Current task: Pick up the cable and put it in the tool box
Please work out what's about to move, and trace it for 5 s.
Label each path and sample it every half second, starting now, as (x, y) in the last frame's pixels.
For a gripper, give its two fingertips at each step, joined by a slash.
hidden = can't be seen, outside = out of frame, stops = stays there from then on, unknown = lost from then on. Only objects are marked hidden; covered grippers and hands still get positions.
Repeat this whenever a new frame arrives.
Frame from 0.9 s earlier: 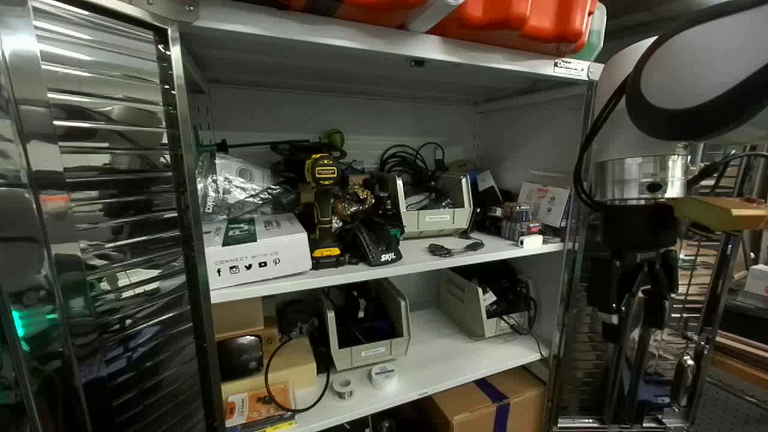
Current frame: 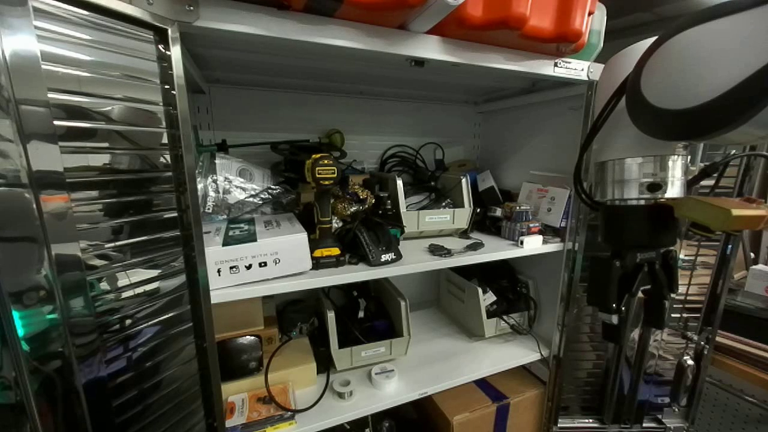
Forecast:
small black bundled cable: (456, 248) (456, 248) (456, 248) (456, 248) (456, 248) (456, 248) (459, 252) (466, 258) (471, 261) (472, 239) (449, 211)
gripper: (650, 328)/(612, 341) (622, 331)/(582, 343) (554, 303)/(513, 308) (512, 256)/(473, 257) (500, 247)/(464, 247) (490, 249)/(455, 247) (486, 249)/(461, 248) (484, 250)/(471, 250) (486, 253)/(472, 254) (491, 221)/(477, 221) (479, 196)/(467, 191)

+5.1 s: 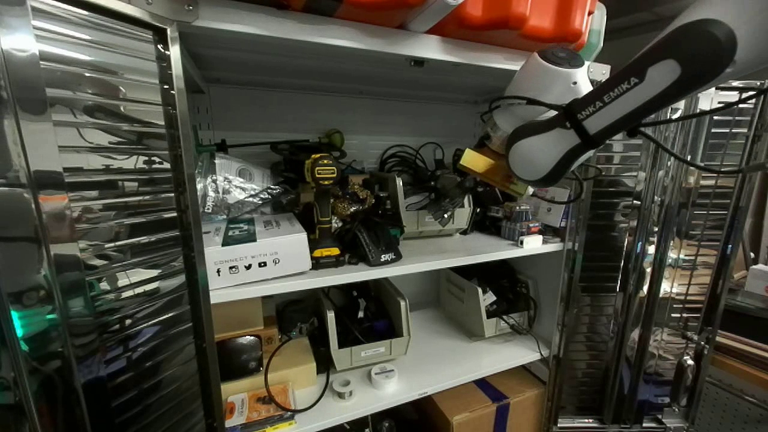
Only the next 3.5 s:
small black bundled cable: (442, 204) (421, 198) stops
gripper: (471, 193)/(459, 187) (445, 172)/(435, 165) (431, 199)/(421, 194) (433, 198)/(408, 187) (440, 193)/(410, 185) (449, 186)/(415, 180) (498, 215)/(458, 210) (599, 232)/(555, 228)

